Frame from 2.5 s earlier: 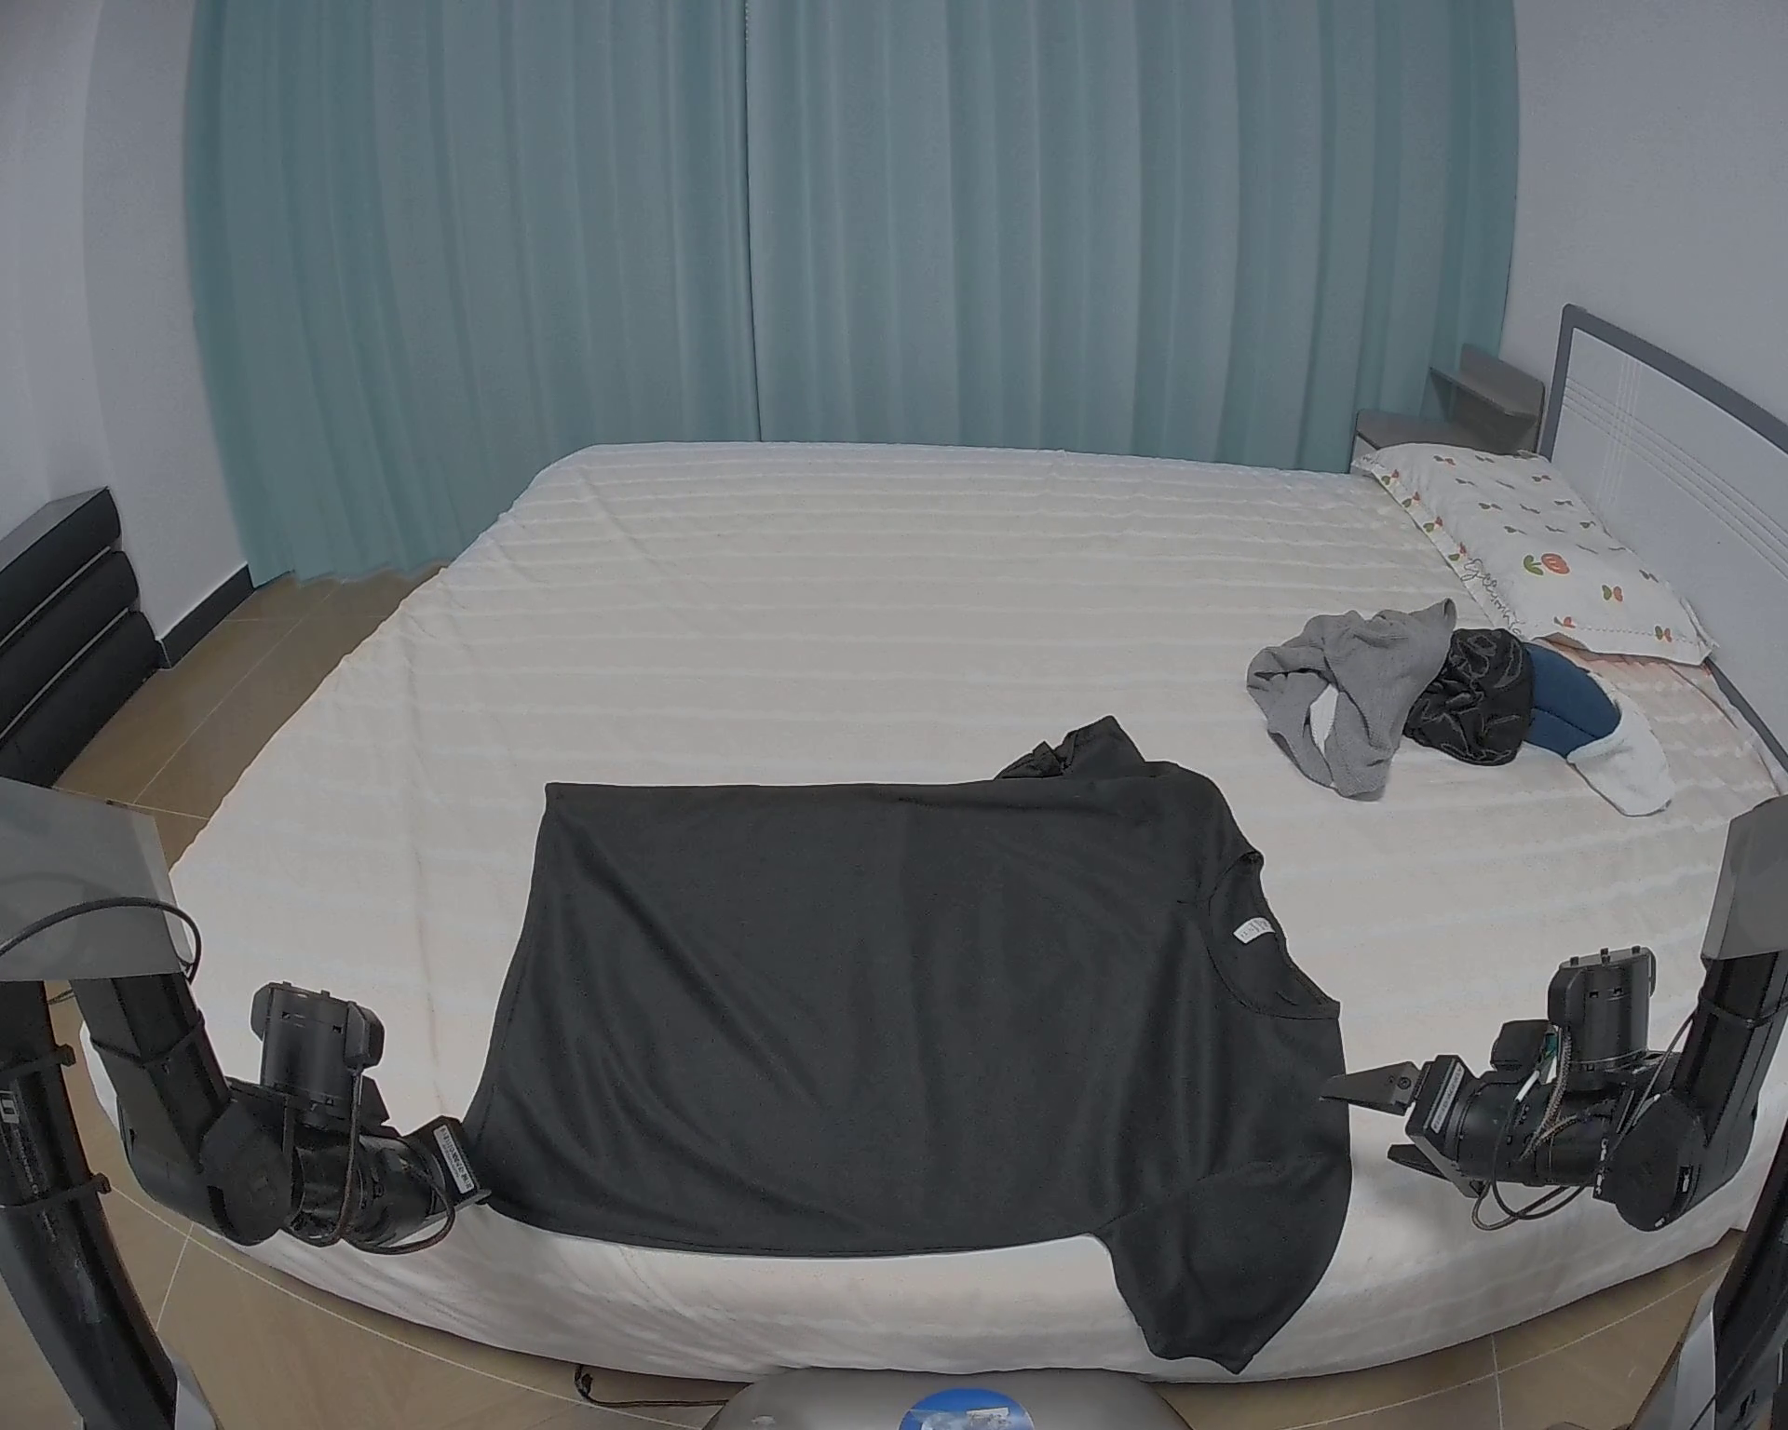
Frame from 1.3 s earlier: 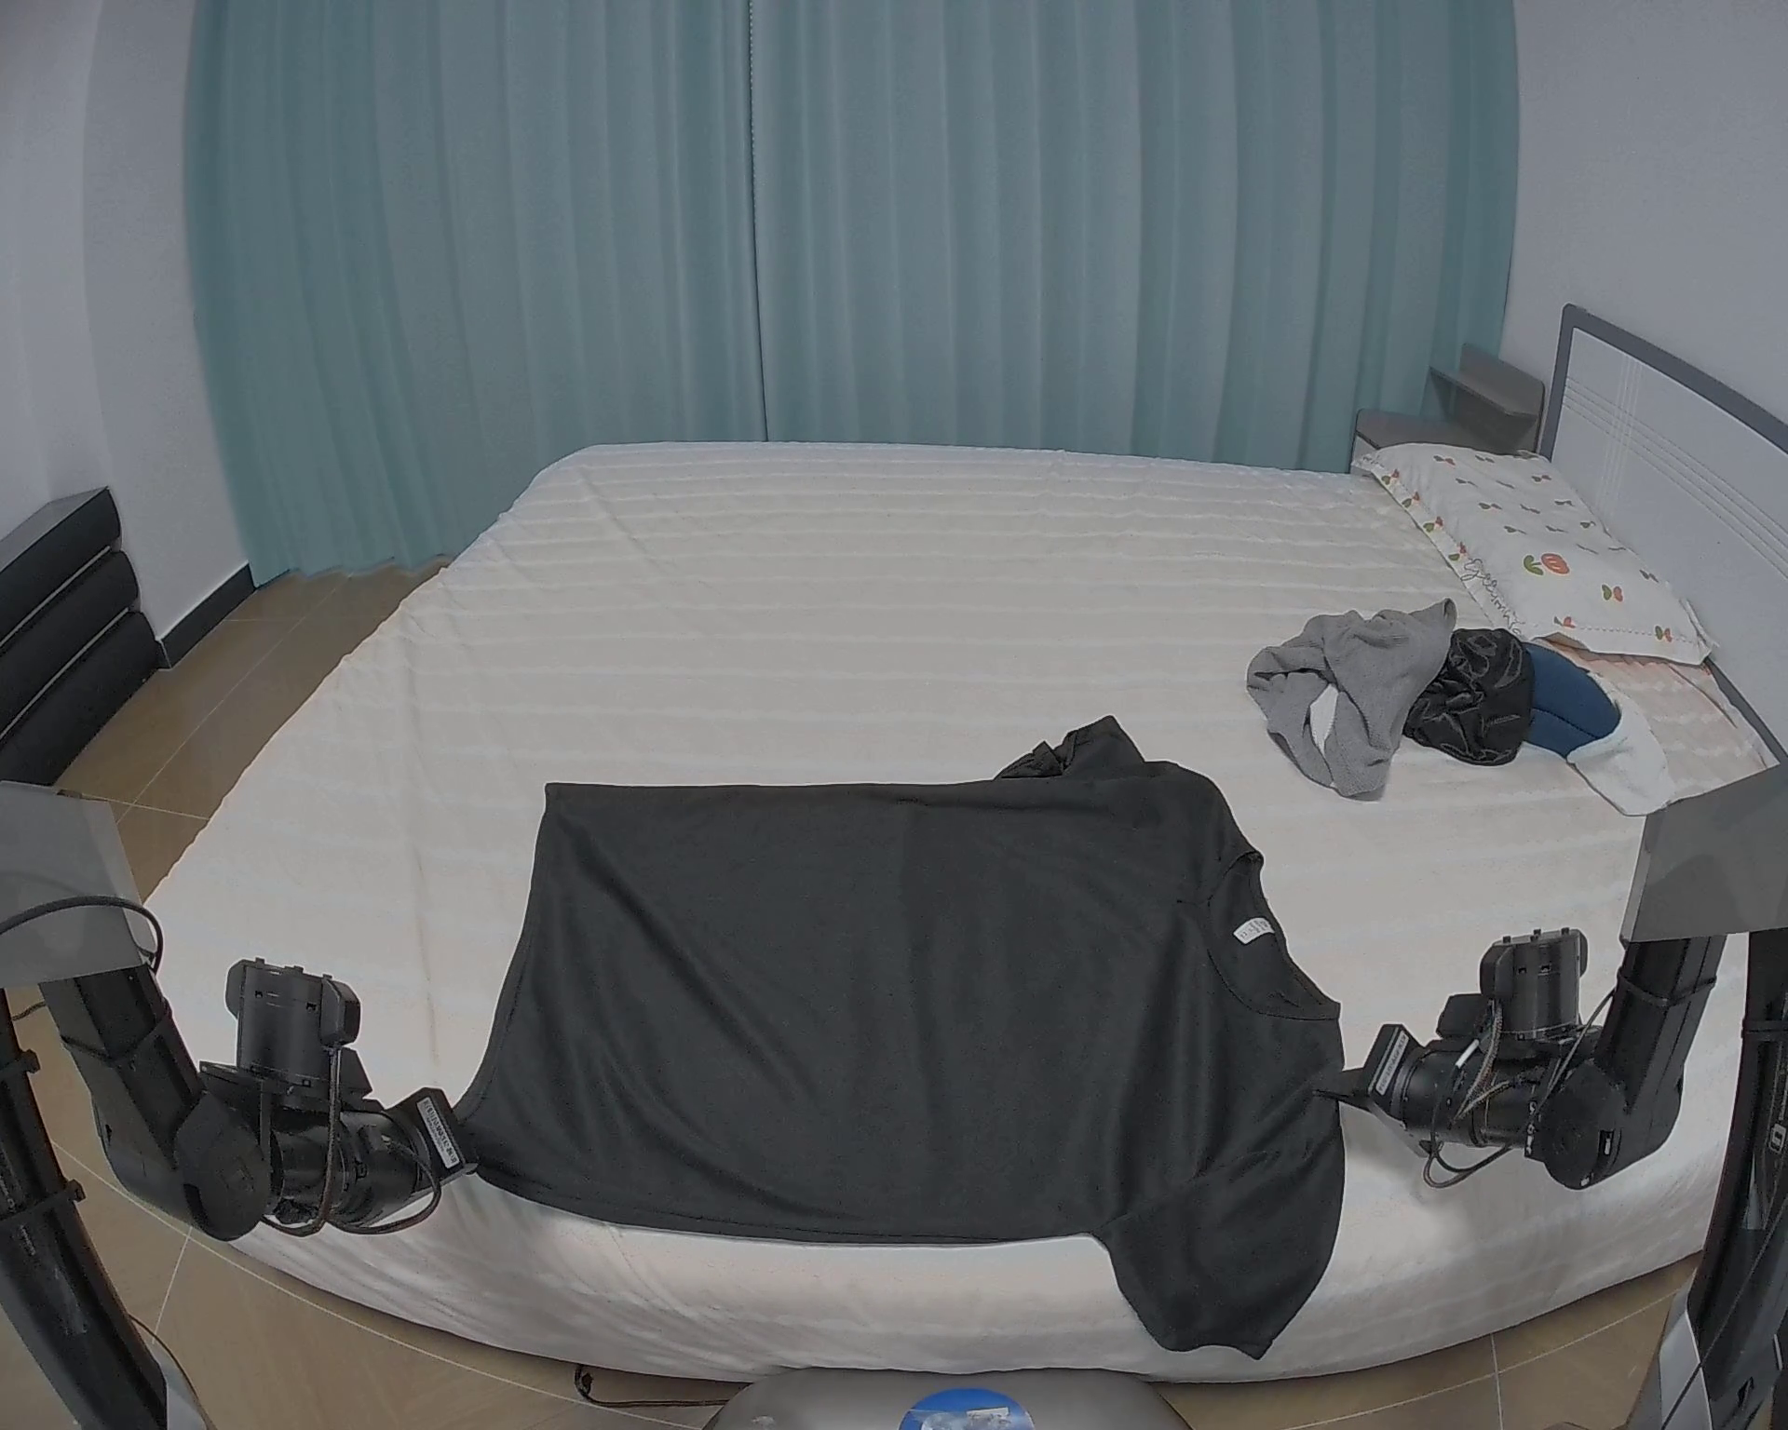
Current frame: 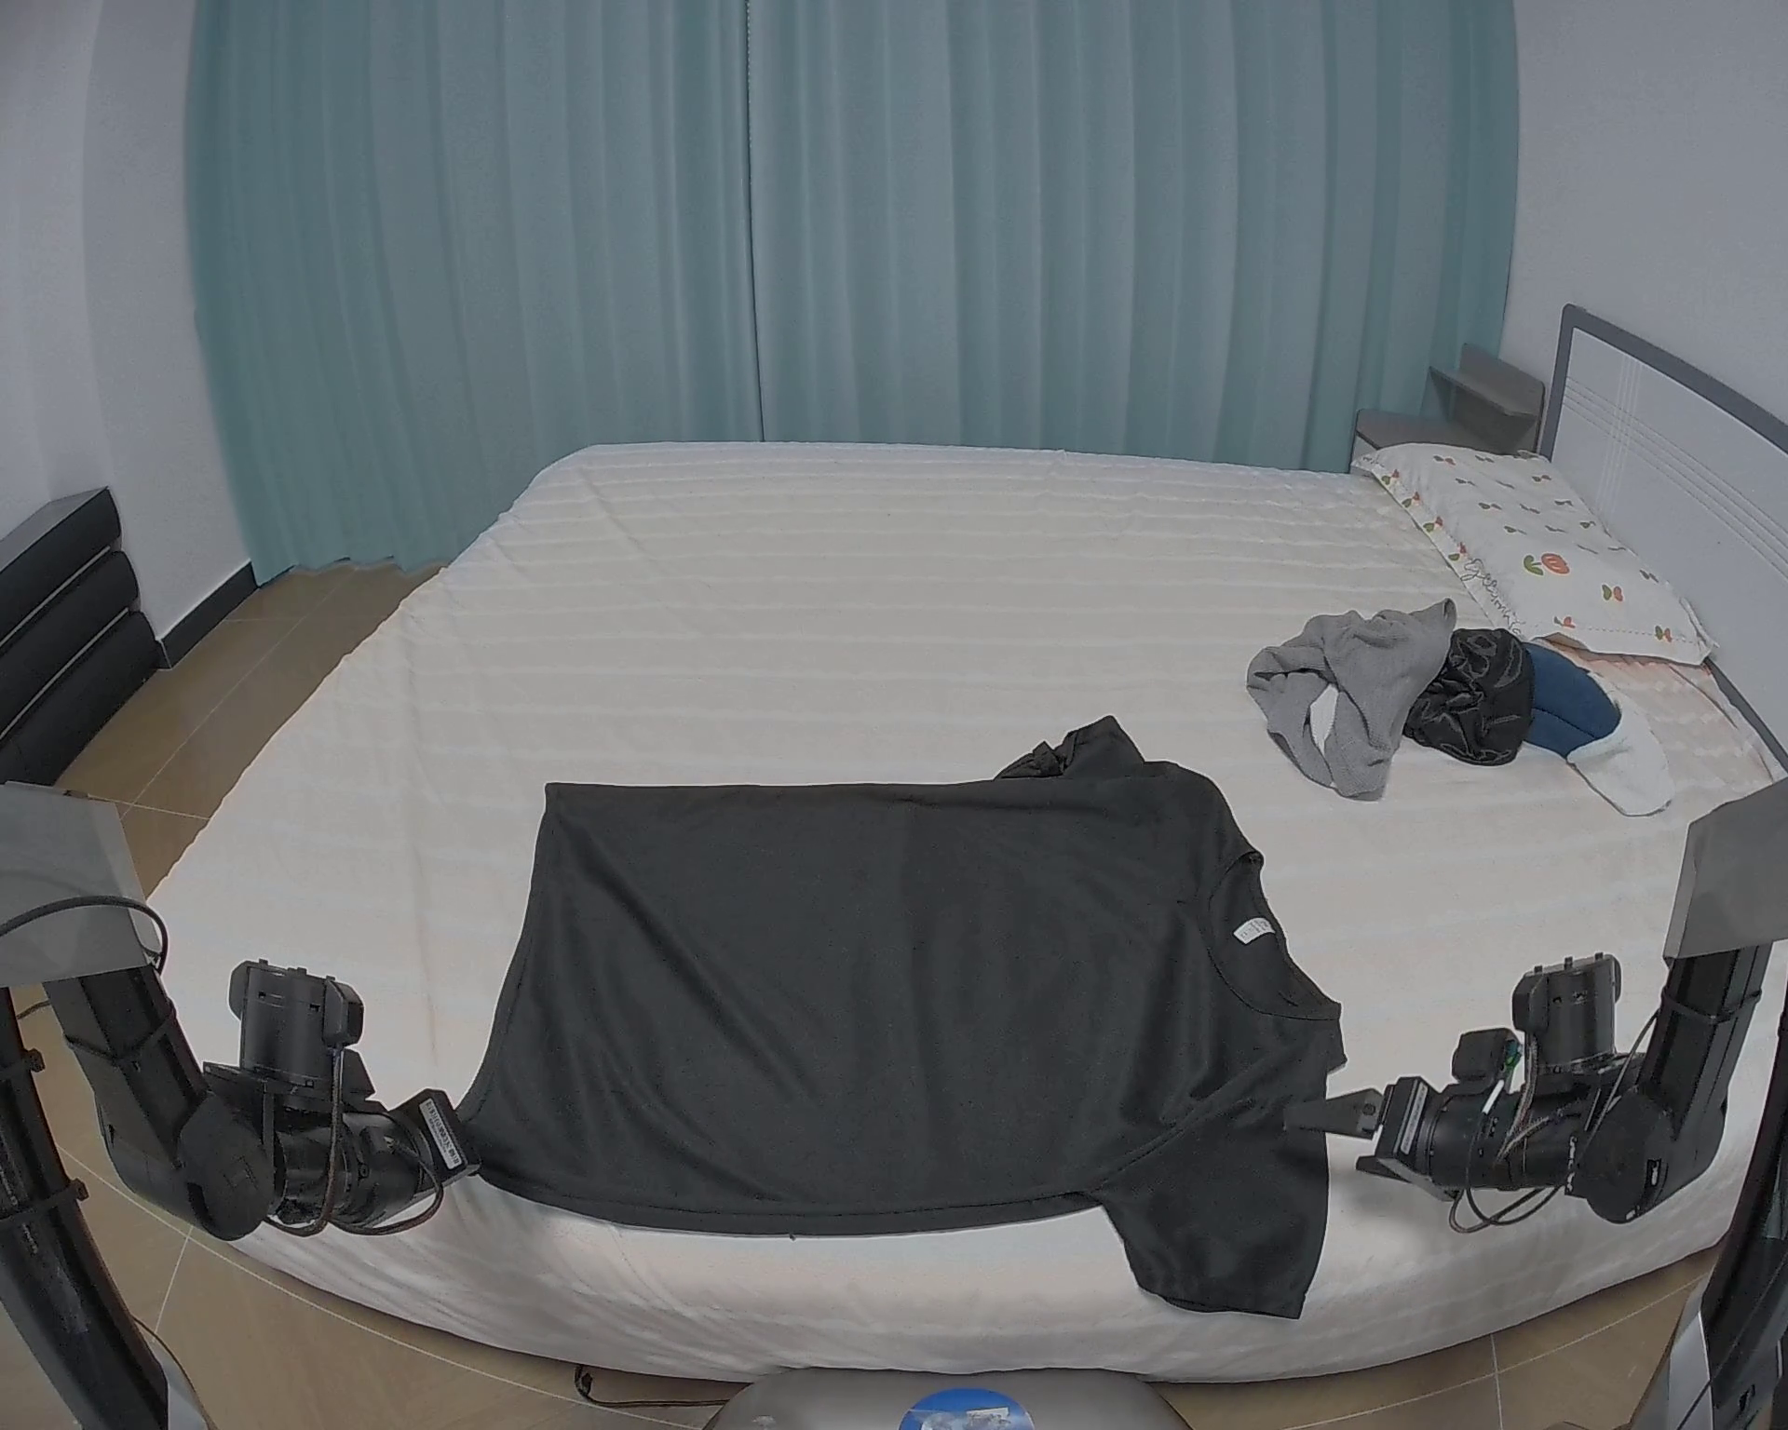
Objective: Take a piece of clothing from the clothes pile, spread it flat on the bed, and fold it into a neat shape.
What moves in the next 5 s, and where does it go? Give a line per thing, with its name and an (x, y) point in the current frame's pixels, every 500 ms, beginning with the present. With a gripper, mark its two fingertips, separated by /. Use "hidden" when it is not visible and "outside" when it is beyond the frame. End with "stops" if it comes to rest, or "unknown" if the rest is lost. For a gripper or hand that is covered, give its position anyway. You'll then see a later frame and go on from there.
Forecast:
black T-shirt: (939, 1005) (938, 1005) (937, 1004) (936, 1003) (936, 1005) (936, 1007) (939, 1017) (939, 1036) (939, 1058) (940, 1077) (941, 1096)
robot's left gripper: (468, 1160)/(474, 1157) (468, 1159)/(474, 1155) (468, 1158)/(474, 1155) (467, 1153)/(473, 1150) (467, 1151)/(473, 1148) (450, 1158)/(456, 1155) (441, 1189)/(448, 1188) (427, 1227)/(434, 1226) (417, 1253)/(425, 1253) (395, 1276)/(402, 1278) (383, 1300)/(391, 1302)
robot's right gripper: (1294, 1101)/(1363, 1146) (1262, 1135)/(1331, 1168) (1252, 1148)/(1318, 1181) (1280, 1134)/(1284, 1136) (1297, 1111)/(1301, 1113) (1337, 1178)/(1341, 1180) (1346, 1229)/(1351, 1230) (1364, 1259)/(1368, 1260) (1379, 1286)/(1384, 1287) (1391, 1306)/(1396, 1306) (1410, 1324)/(1414, 1324)

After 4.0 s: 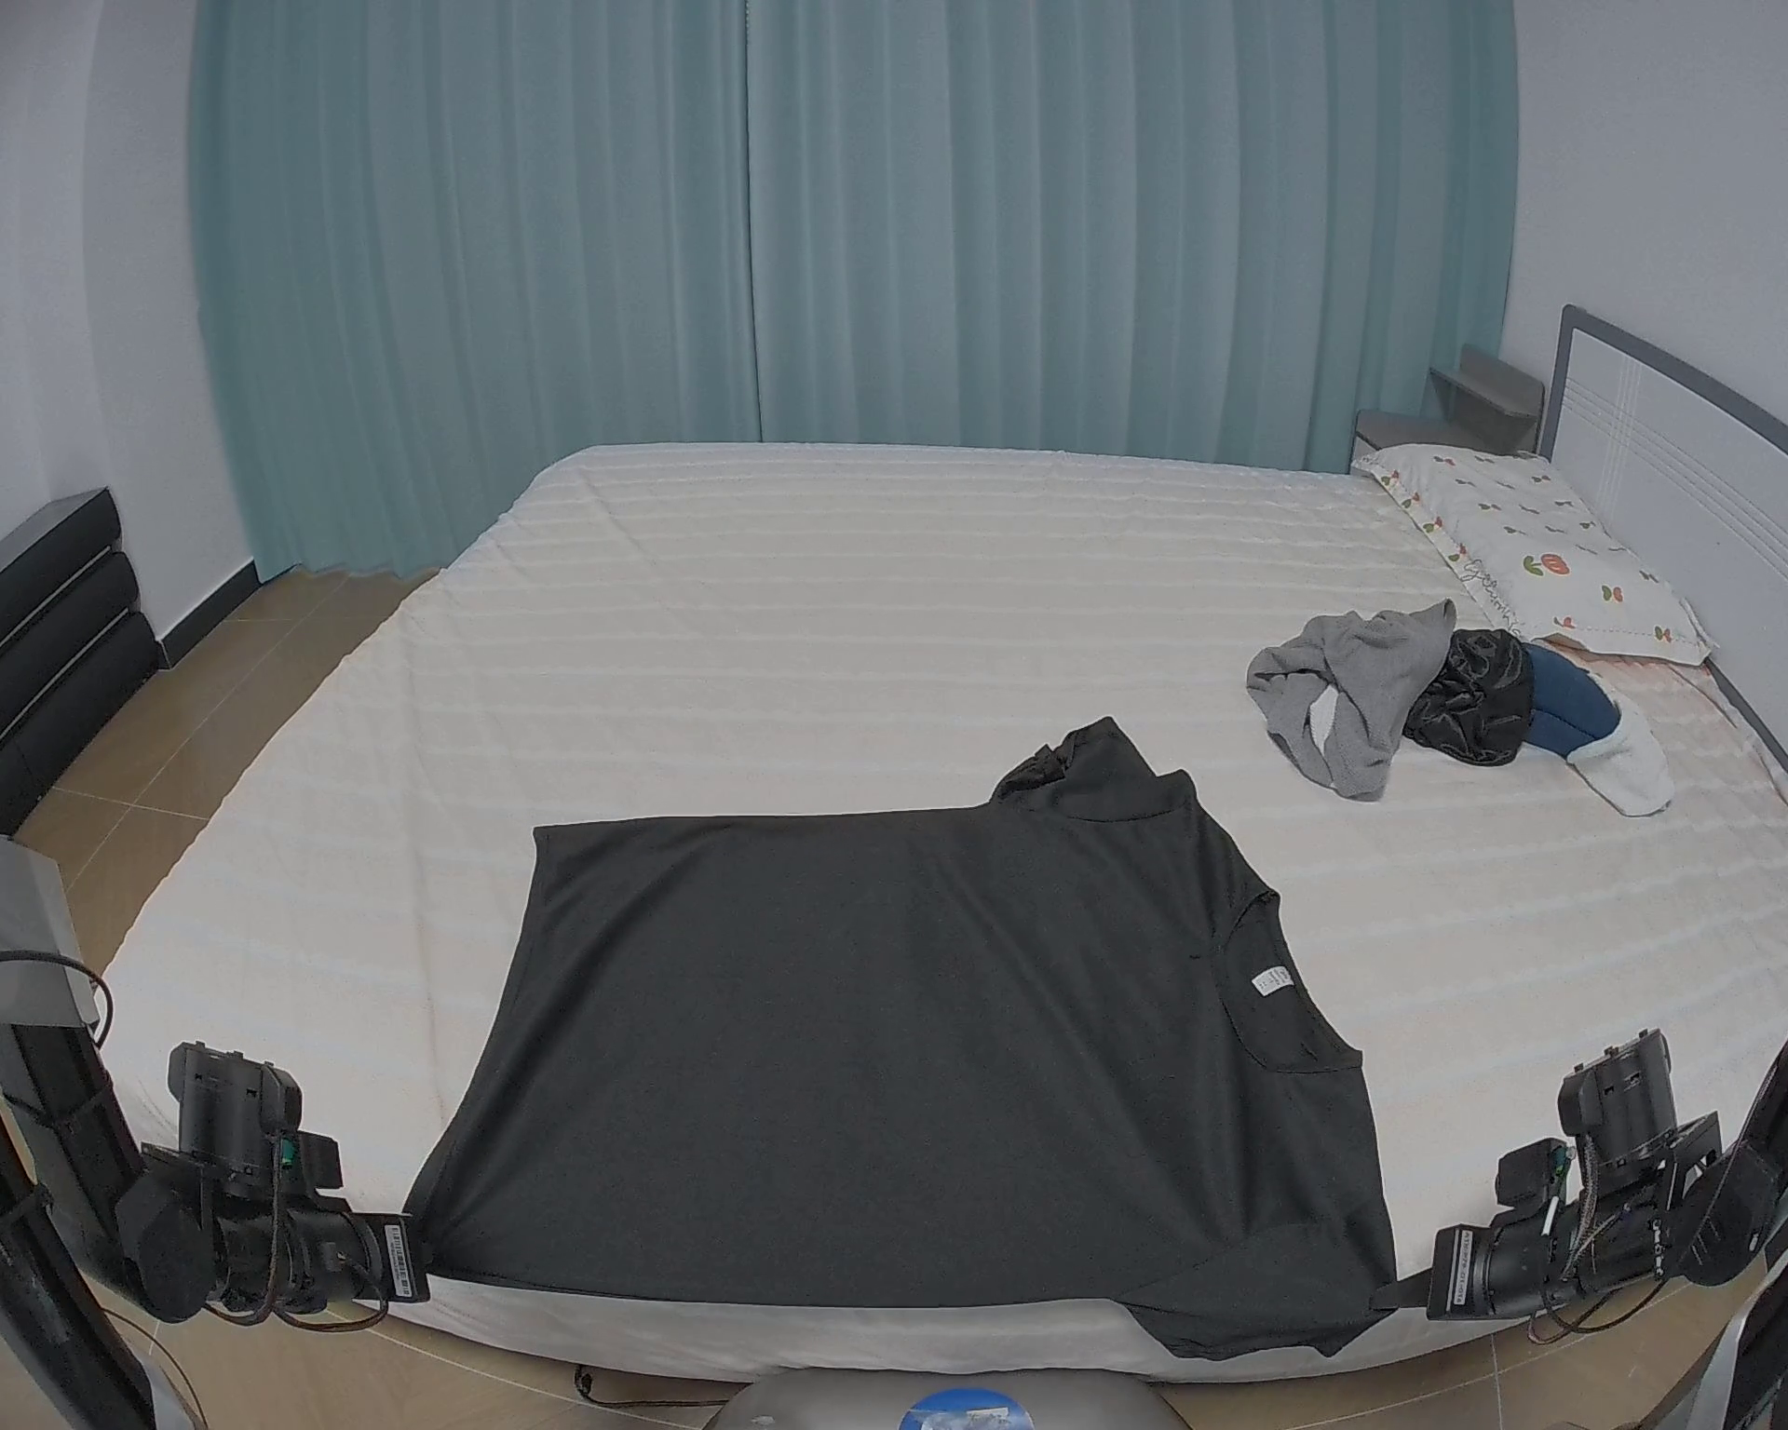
black T-shirt: (939, 1058) (940, 1077) (941, 1096) (942, 1114) (935, 1084) (929, 1054) (923, 1036) stops
robot's left gripper: (417, 1253)/(425, 1253) (395, 1276)/(402, 1278) (383, 1300)/(391, 1302) (376, 1291)/(384, 1292) (374, 1129)/(381, 1128) (378, 1090)/(385, 1090) (383, 1107)/(390, 1105) (406, 1086)/(413, 1084) (443, 1063)/(450, 1061) (429, 1071)/(523, 1031) (417, 1065)/(510, 1005)
robot's right gripper: (1379, 1286)/(1384, 1287) (1391, 1306)/(1396, 1306) (1410, 1324)/(1414, 1324) (1422, 1312)/(1428, 1312) (1416, 1179)/(1421, 1180) (1401, 1082)/(1405, 1083) (1412, 1058)/(1417, 1059) (1390, 1044)/(1395, 1046) (1341, 1030)/(1346, 1031) (1284, 1012)/(1343, 1038) (1292, 992)/(1375, 1053)

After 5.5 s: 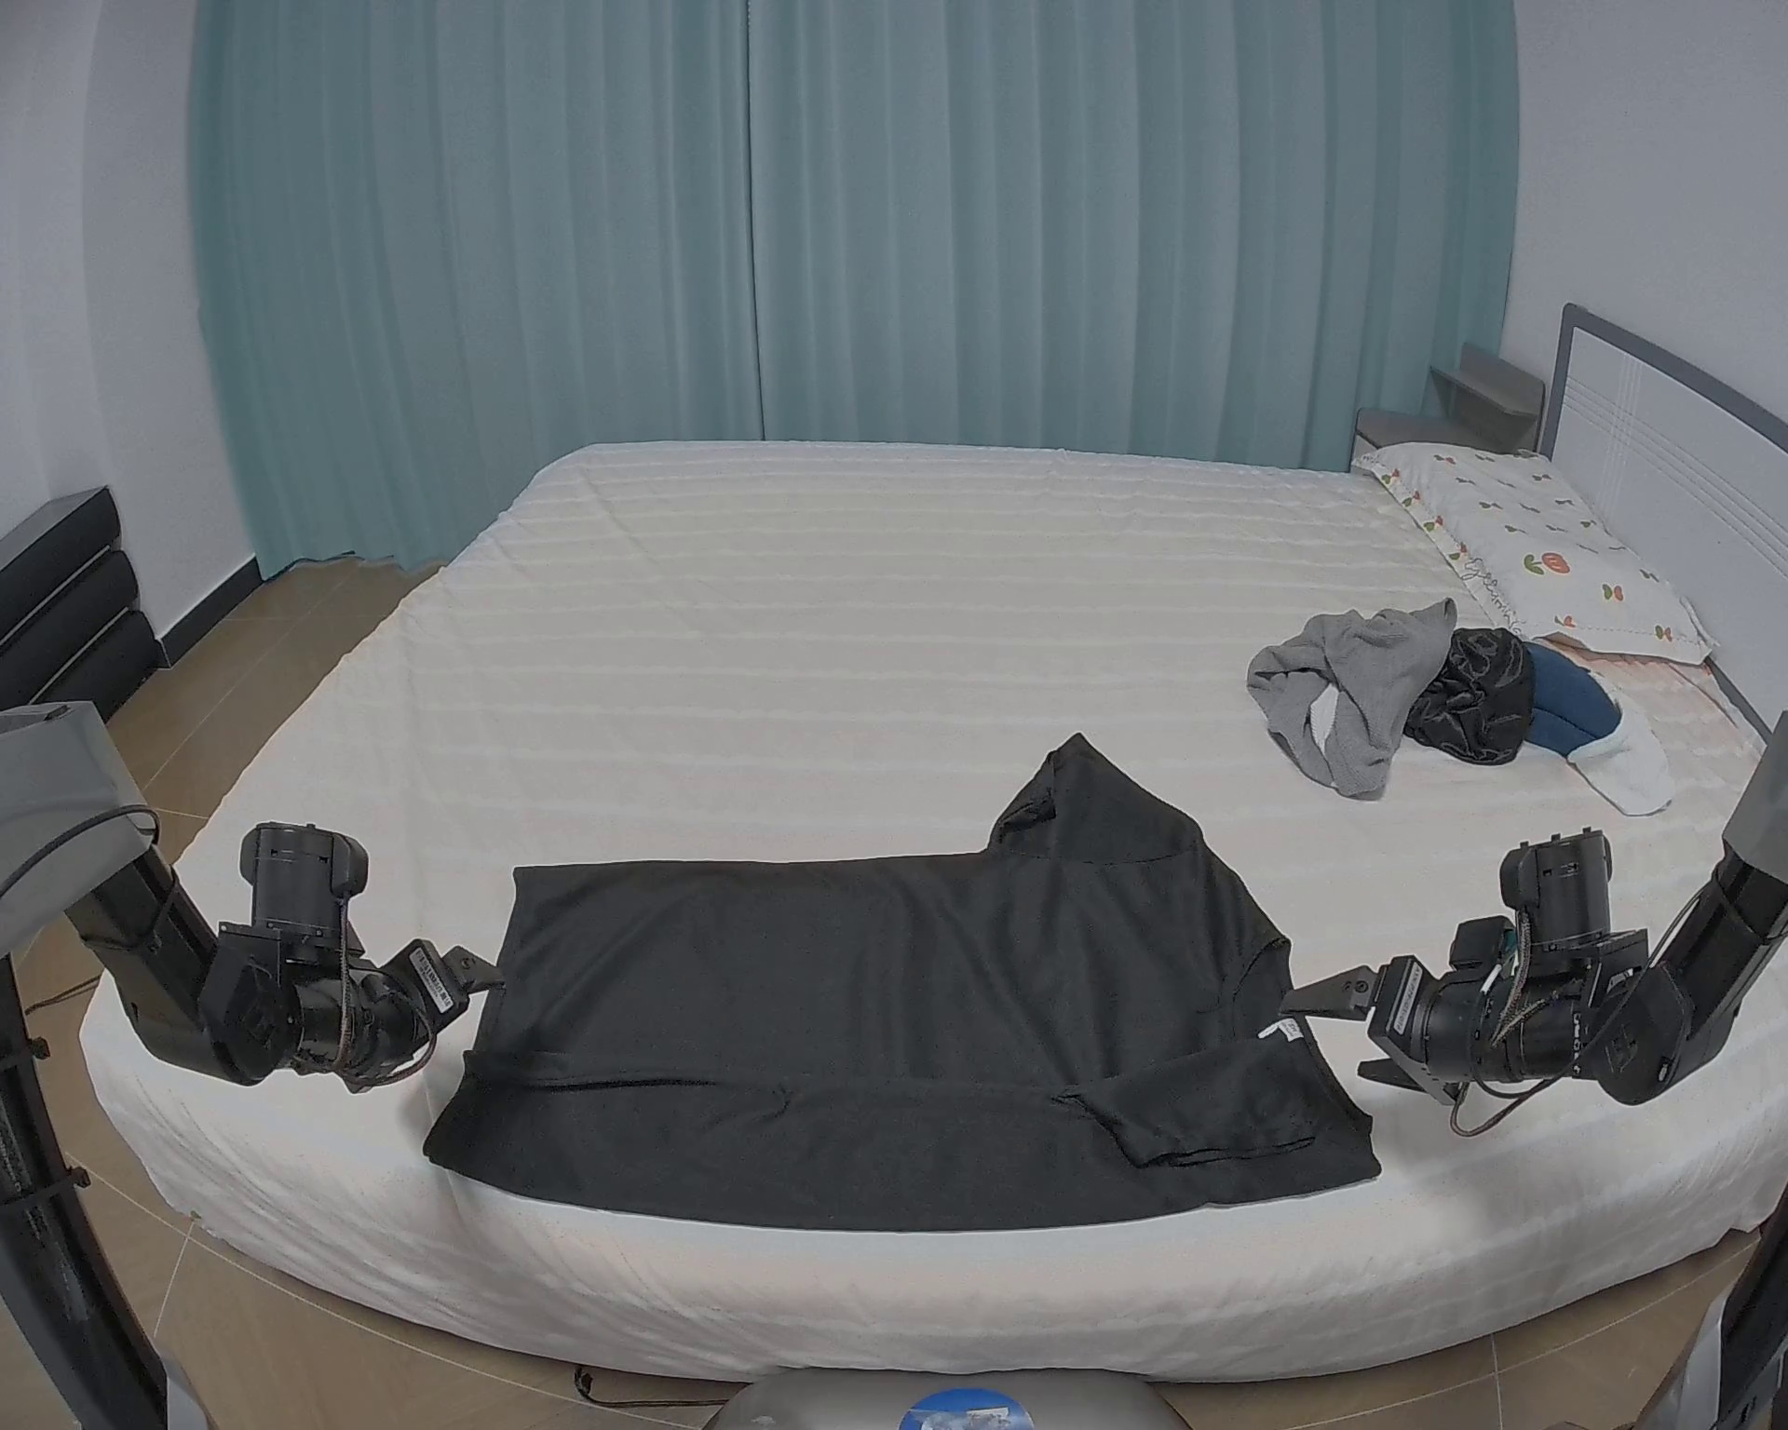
black T-shirt: (919, 1036) (919, 1066) (919, 1089) stops
robot's left gripper: (409, 1052)/(496, 982) (438, 1061)/(521, 985) (472, 1135)/(570, 1065) (481, 1182)/(592, 1135) (468, 1096)/(557, 1019) (452, 1073)/(531, 990) (470, 1098)/(546, 1047) (479, 1087)/(484, 1083) (472, 1076)/(477, 1072) (471, 1078)/(477, 1074) (455, 1087)/(461, 1084)
robot's right gripper: (1291, 991)/(1365, 1054) (1294, 1020)/(1367, 1082) (1287, 1038)/(1361, 1098) (1286, 1053)/(1359, 1112) (1280, 1061)/(1355, 1118) (1282, 1049)/(1354, 1105) (1281, 1052)/(1353, 1106) (1277, 1049)/(1349, 1103) (1254, 1042)/(1325, 1094) (1284, 1096)/(1290, 1099) (1323, 1065)/(1327, 1067)

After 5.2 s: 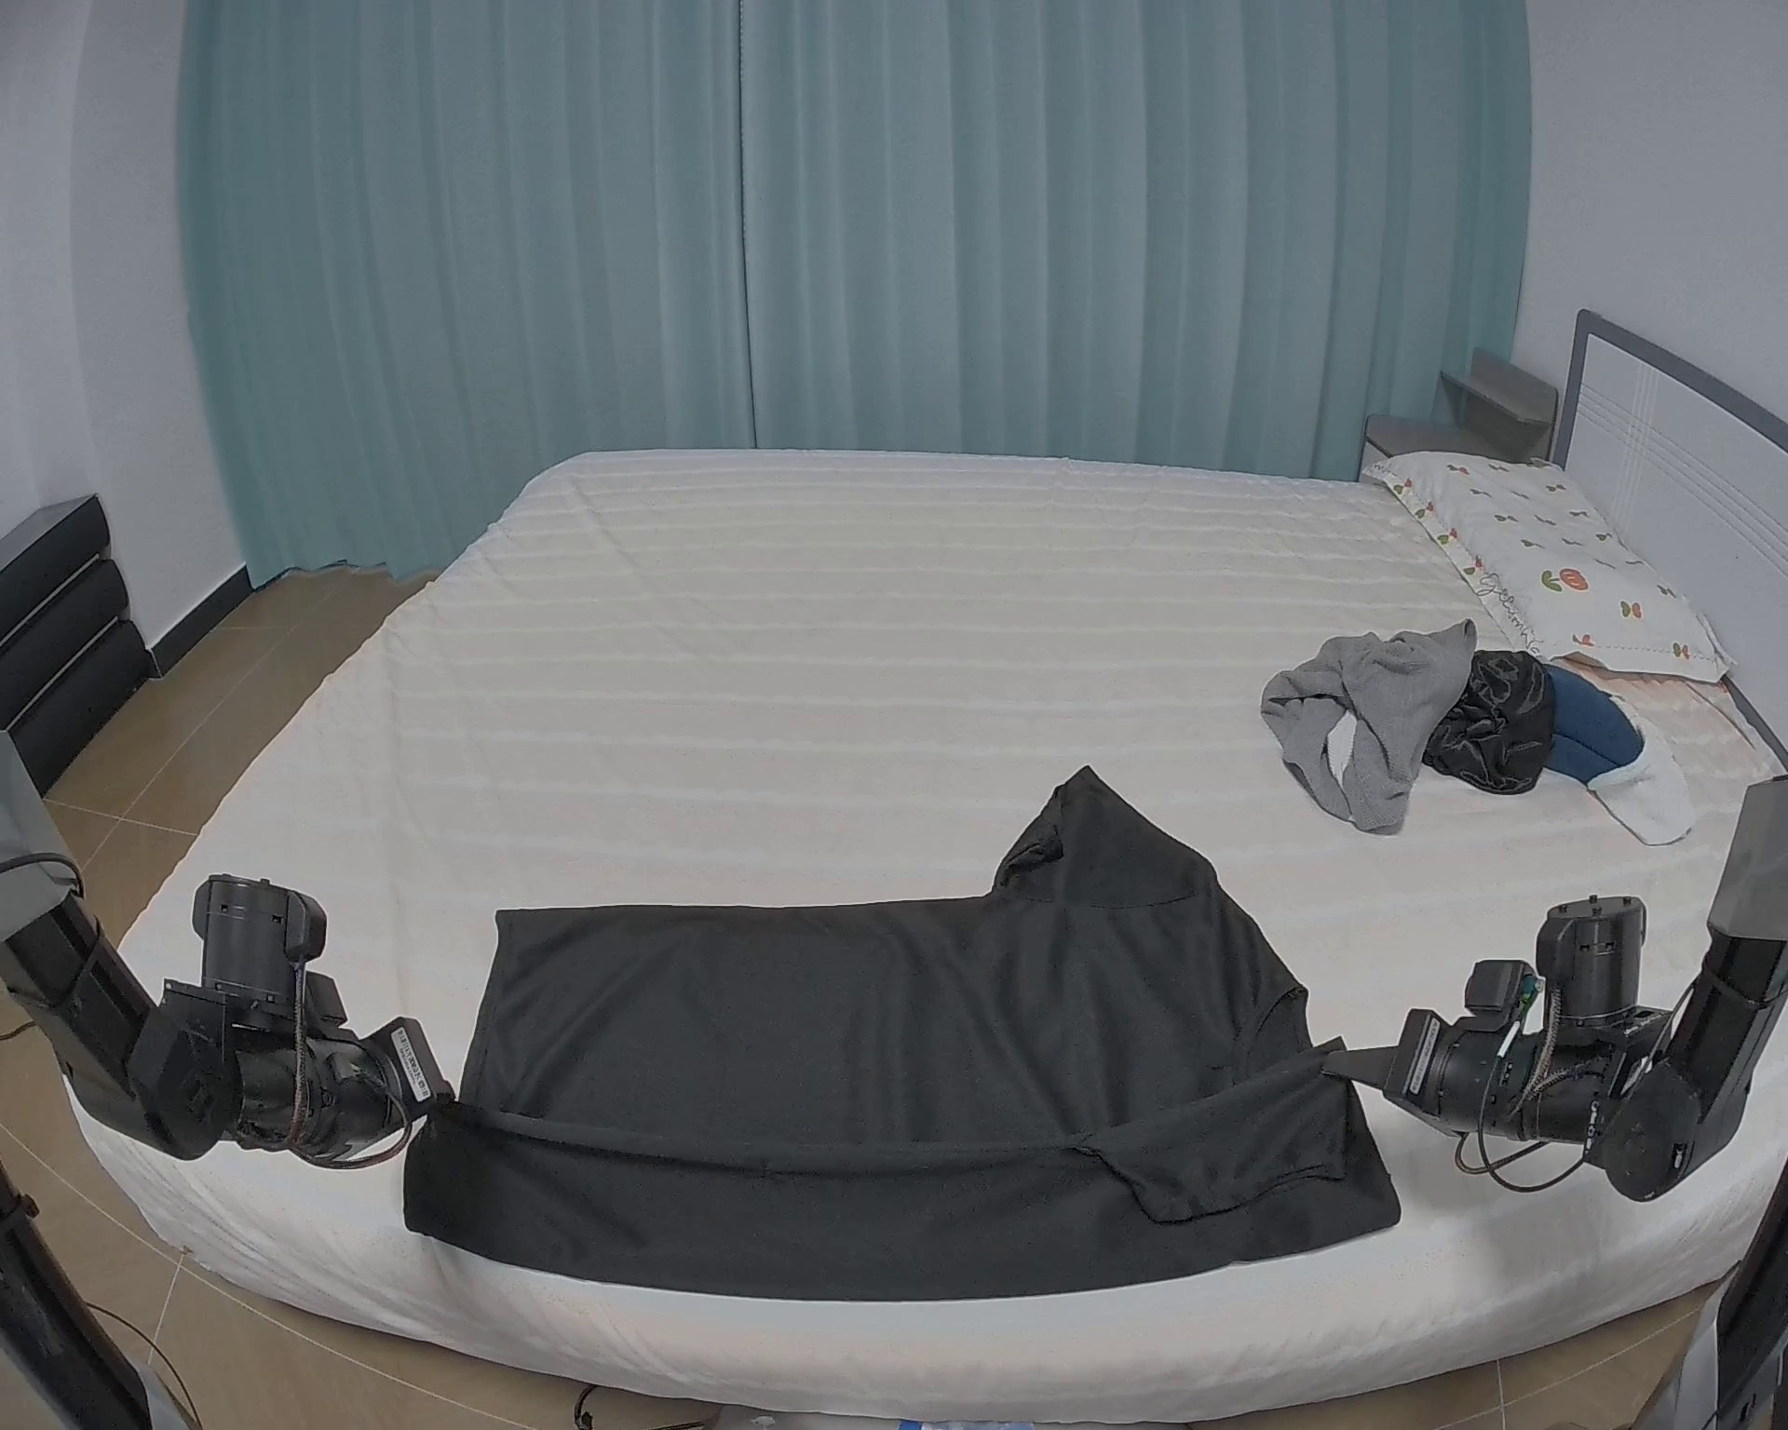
robot's left gripper: (444, 1098)/(450, 1094) (424, 1128)/(429, 1125) (408, 1204)/(414, 1202) (412, 1189)/(419, 1187) (444, 1135)/(450, 1132) (471, 1120)/(478, 1116) (432, 1136)/(519, 1064) (435, 1166)/(512, 1082) stops
robot's right gripper: (1334, 1050)/(1337, 1052) (1381, 1083)/(1385, 1085) (1400, 1116)/(1404, 1118) (1404, 1145)/(1408, 1147) (1342, 1067)/(1346, 1070) (1301, 1056)/(1309, 1061) (1255, 1048)/(1323, 1115) (1196, 1109)/(1273, 1181) (1190, 1137)/(1271, 1205) (1193, 1125)/(1266, 1194) (1238, 1158)/(1242, 1162)

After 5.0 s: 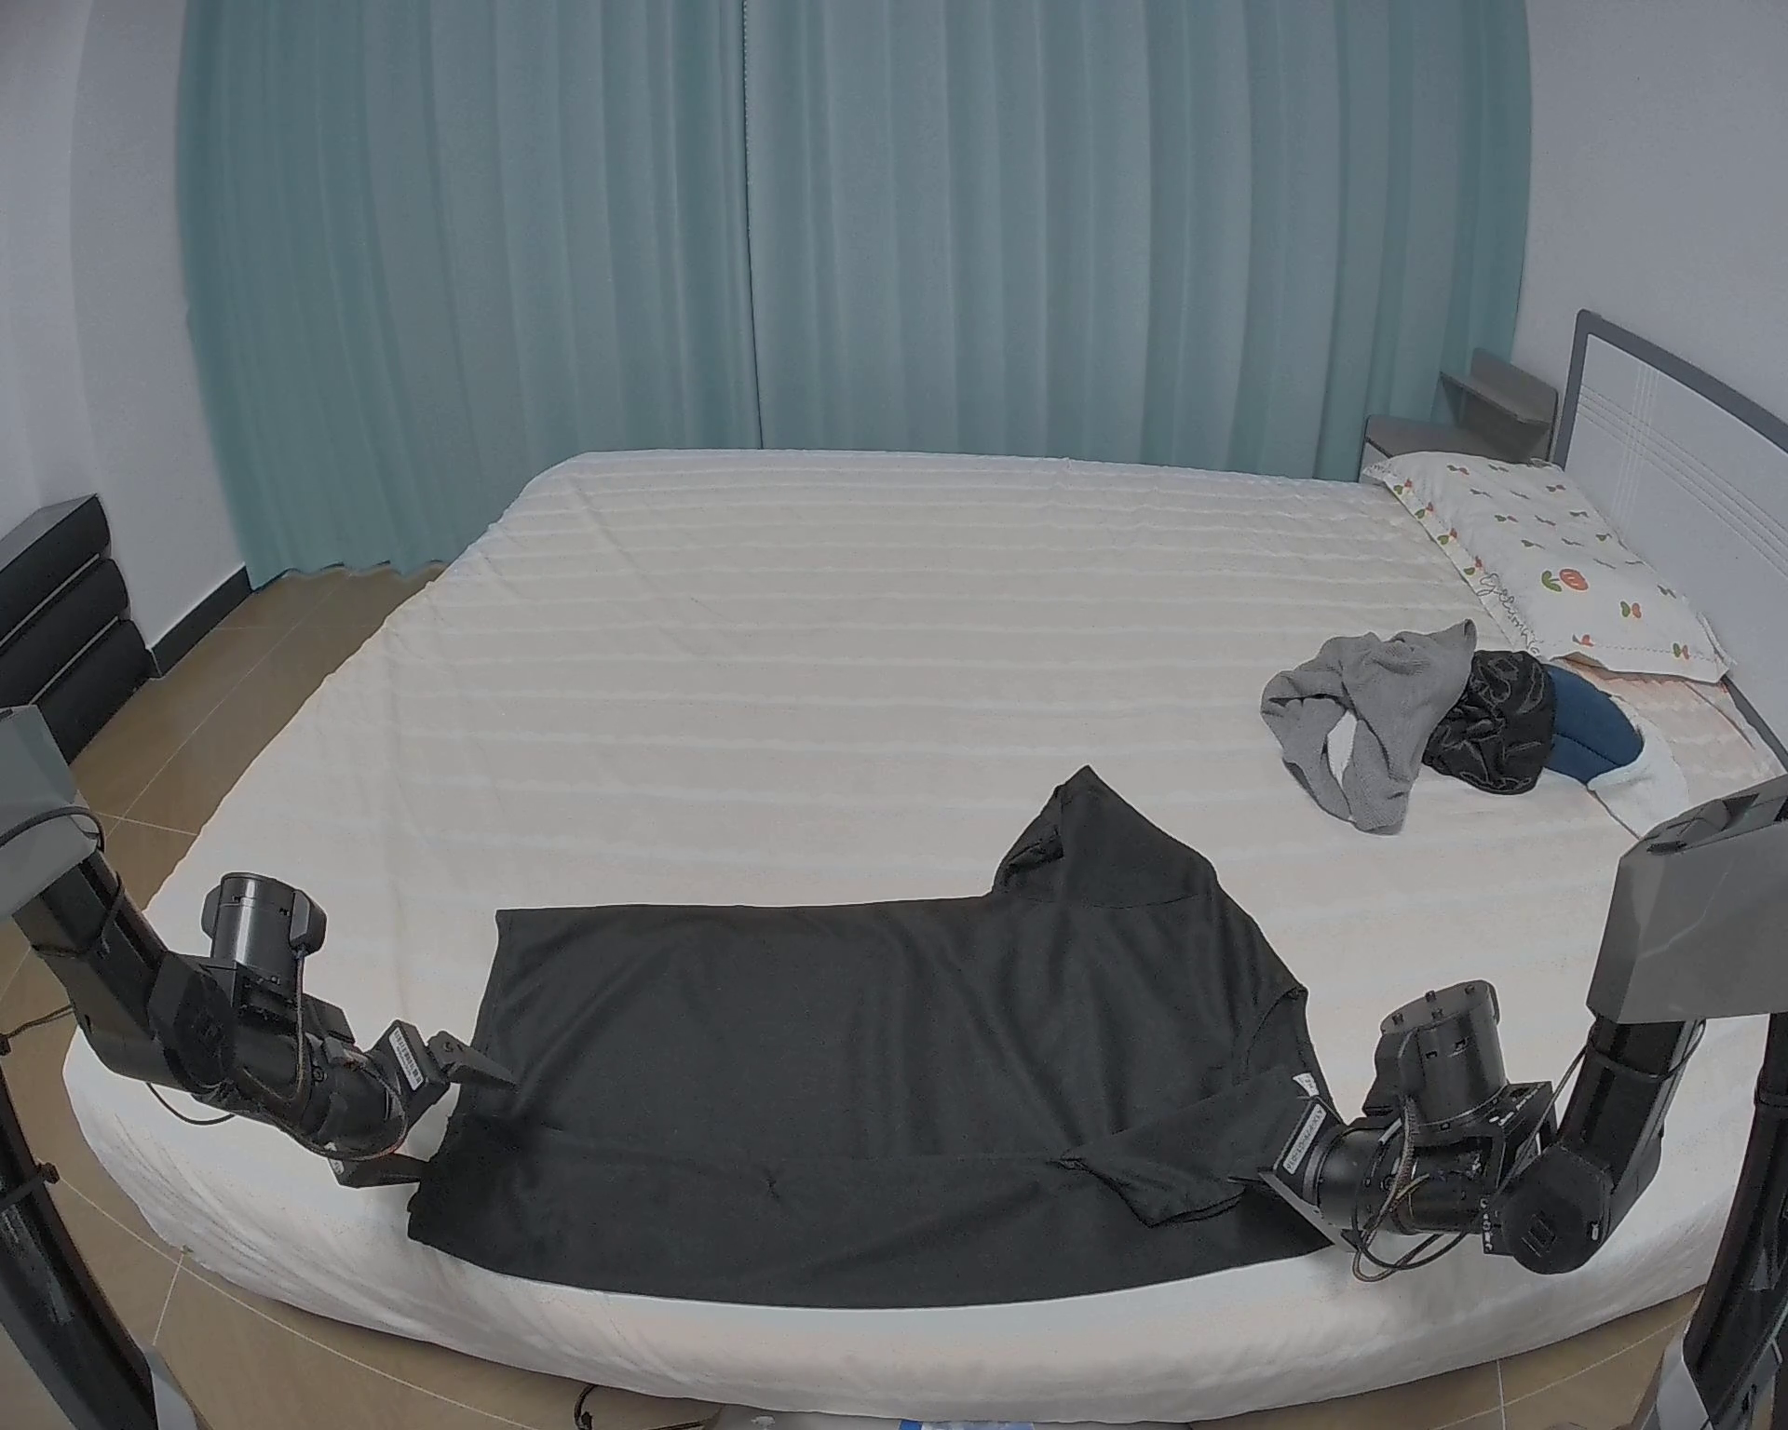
black T-shirt: (919, 1089) (919, 1089) (919, 1089) (927, 1091) (936, 1094) (945, 1097) (947, 1098) (945, 1108) (942, 1123) stops
robot's left gripper: (435, 1170)/(512, 1088) (434, 1170)/(512, 1088) (434, 1170)/(512, 1088) (427, 1164)/(506, 1084) (422, 1158)/(502, 1077) (424, 1159)/(503, 1077) (424, 1139)/(500, 1049) (439, 1091)/(519, 1001) (459, 1027)/(543, 951) (490, 954)/(573, 902) (504, 946)/(583, 898)
robot's right gripper: (1238, 1158)/(1242, 1162) (1243, 1188)/(1248, 1192) (1226, 1152)/(1319, 1214) (1261, 1067)/(1334, 1147) (1269, 1062)/(1340, 1144) (1270, 1054)/(1341, 1136) (1269, 1046)/(1339, 1129) (1268, 1048)/(1338, 1131) (1264, 1055)/(1335, 1137) stops

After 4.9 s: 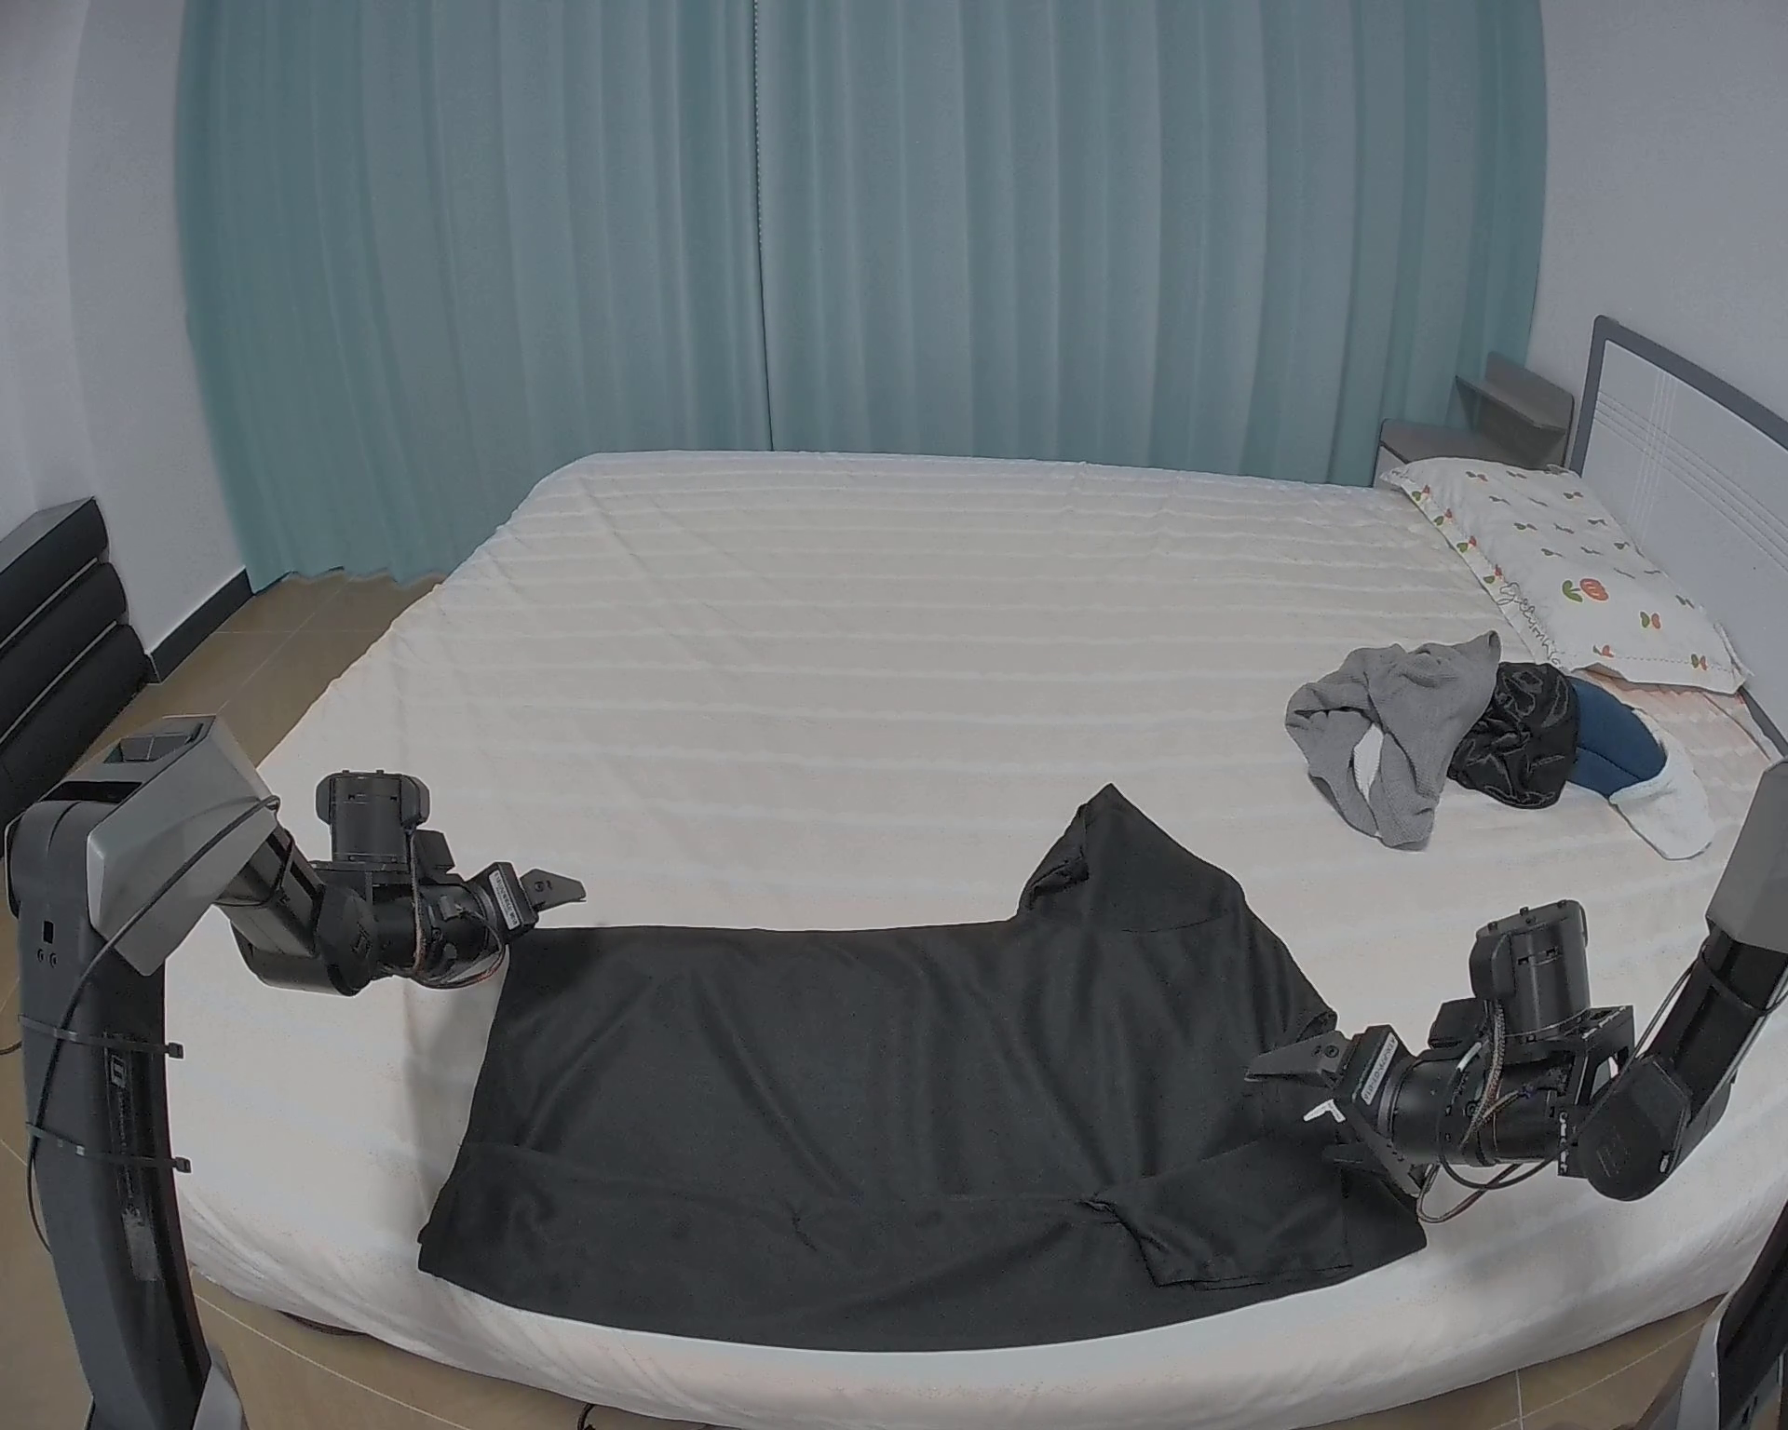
black T-shirt: (942, 1123) (942, 1121) (940, 1120) (939, 1118) (939, 1115) (936, 1109) (930, 1100) (930, 1097) (930, 1110) (930, 1136) (928, 1168)
robot's left gripper: (503, 942)/(582, 894) (542, 935)/(547, 932) (535, 915)/(539, 912) (531, 912)/(536, 908) (527, 906)/(531, 902) (524, 906)/(528, 902) (500, 886)/(505, 882) (493, 882)/(498, 878) (489, 914)/(494, 910) (480, 944)/(484, 940) (472, 1054)/(477, 1052)
robot's right gripper: (1257, 1058)/(1328, 1139) (1256, 1016)/(1325, 1101) (1230, 878)/(1295, 961) (1205, 811)/(1281, 873) (1181, 827)/(1256, 880) (1226, 879)/(1230, 881) (1257, 834)/(1261, 836) (1266, 828)/(1270, 830) (1274, 861)/(1278, 864) (1302, 916)/(1305, 919) (1332, 1030)/(1336, 1032)

